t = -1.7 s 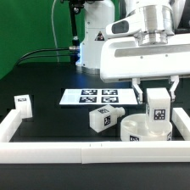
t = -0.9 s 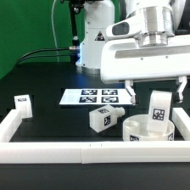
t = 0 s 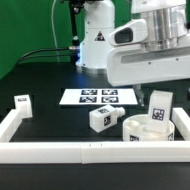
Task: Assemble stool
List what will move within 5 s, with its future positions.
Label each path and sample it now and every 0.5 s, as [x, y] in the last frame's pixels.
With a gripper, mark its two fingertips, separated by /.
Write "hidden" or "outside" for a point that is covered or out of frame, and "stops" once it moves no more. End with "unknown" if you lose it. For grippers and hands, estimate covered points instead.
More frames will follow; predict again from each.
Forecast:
round white stool seat: [149, 131] [149, 131] [149, 131] [152, 131] [158, 132] stops
white stool leg with tags: [159, 114] [159, 114] [159, 114] [165, 114] [174, 116] [177, 117] stops
gripper: [149, 104]/[184, 101] [143, 105]/[179, 105] [147, 109]/[171, 109] [157, 108]/[173, 111] [172, 109]/[179, 114] [172, 108]/[180, 115] [163, 98]/outside [162, 97]/outside [166, 99]/outside [173, 108]/outside [170, 117]/[180, 102]

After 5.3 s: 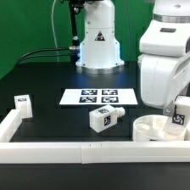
white stool leg with tags: [178, 117] [178, 118] [177, 120] [176, 119] [175, 119] [177, 118] [174, 118] [172, 117] stops
gripper: [171, 113]/[177, 105] [167, 111]/[183, 107] [164, 111]/[184, 110] [172, 109]/[188, 113] [176, 108]/[188, 114] [185, 108]/[188, 115] [188, 108]/[187, 115] [182, 97]/outside [179, 90]/outside [170, 90]/outside [168, 93]/outside

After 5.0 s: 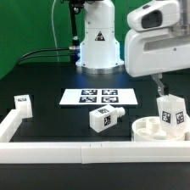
white stool leg with tags: [172, 117] [172, 117] [172, 117] [175, 117] [176, 117] [178, 117] [180, 118] [182, 118] stops
gripper: [168, 93]/outside [166, 110]/outside [168, 118]/[184, 111] [168, 116]/[185, 113] [167, 114]/[187, 114] [171, 112]/[185, 116] [174, 110]/[184, 116] [180, 111]/[182, 117] [178, 98]/outside [173, 99]/outside [173, 101]/outside

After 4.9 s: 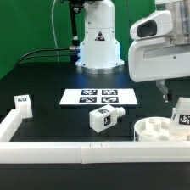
round white stool seat: [161, 133] [161, 133] [161, 133] [161, 133] [161, 133] [161, 130] [161, 126] [161, 126] [161, 130] [161, 133] [160, 133]
white stool leg with tags: [183, 118] [183, 118] [183, 118] [183, 118] [183, 118] [179, 117] [175, 115] [167, 116] [156, 120] [152, 122] [152, 122]
gripper: [174, 100]/outside [175, 102]/outside [181, 102]/outside outside [185, 118]/[182, 102] [179, 113]/[182, 106] [165, 107]/[182, 103] [158, 107]/[178, 106] [147, 109]/[165, 114] [142, 108]/[168, 117] [128, 88]/[162, 94]

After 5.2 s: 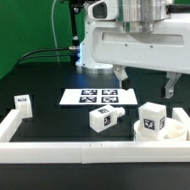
white stool leg with tags: [106, 118] [106, 118] [106, 118] [106, 118] [106, 118] [106, 118] [106, 118] [106, 116] [106, 113] [107, 111] [115, 94]
gripper: [128, 89]/[162, 95] [117, 90]/[151, 95] [98, 94]/[132, 97] [76, 95]/[104, 98] [79, 101]/[103, 106] [81, 105]/[105, 112] [84, 111]/[105, 119] [90, 114]/[109, 124] [94, 116]/[105, 122] [91, 105]/[101, 109] [93, 88]/[106, 90]

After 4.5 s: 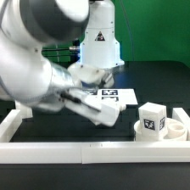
white stool leg with tags: [107, 111] [115, 94] [129, 83] [151, 83] [173, 83] [180, 86] [175, 86] [175, 87] [180, 88] [185, 88] [185, 90]
gripper: [91, 105]/[101, 109] [93, 88]/[106, 90] [127, 60]/[143, 61] [146, 63]/[164, 63] [172, 67]/outside [171, 75]/[188, 76] [169, 75]/[188, 76] [166, 74]/[184, 74] outside [177, 74]/outside [179, 75]/outside

